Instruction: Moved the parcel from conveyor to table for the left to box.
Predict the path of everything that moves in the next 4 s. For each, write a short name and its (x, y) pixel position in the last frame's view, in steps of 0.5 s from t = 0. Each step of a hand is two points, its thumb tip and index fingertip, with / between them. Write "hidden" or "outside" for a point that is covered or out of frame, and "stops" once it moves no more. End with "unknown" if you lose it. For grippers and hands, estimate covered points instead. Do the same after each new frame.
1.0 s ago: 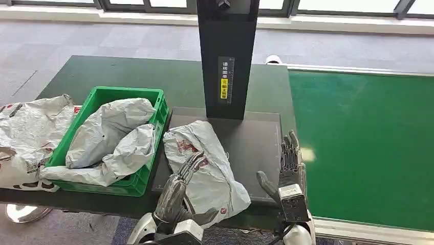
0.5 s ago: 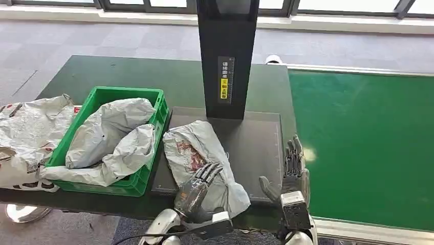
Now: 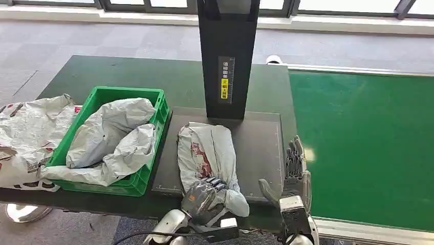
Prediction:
white plastic parcel with red print: (209, 169) (204, 173) (187, 169) (171, 165) (114, 130) (88, 125) (96, 137) (96, 137) (90, 143)
left robot hand: (224, 206)/(225, 185) (222, 201)/(224, 185) (196, 196)/(198, 177) (170, 192)/(173, 169) (116, 169)/(109, 139) (106, 139)/(90, 121) (124, 132)/(108, 122) (126, 132)/(108, 121) (132, 135)/(97, 120)
right robot hand: (262, 181)/(297, 137) (263, 182)/(299, 137) (265, 184)/(301, 139) (267, 187)/(304, 141) (266, 184)/(300, 139) (264, 188)/(295, 141) (262, 193)/(292, 146) (260, 195)/(289, 146) (273, 190)/(302, 145)

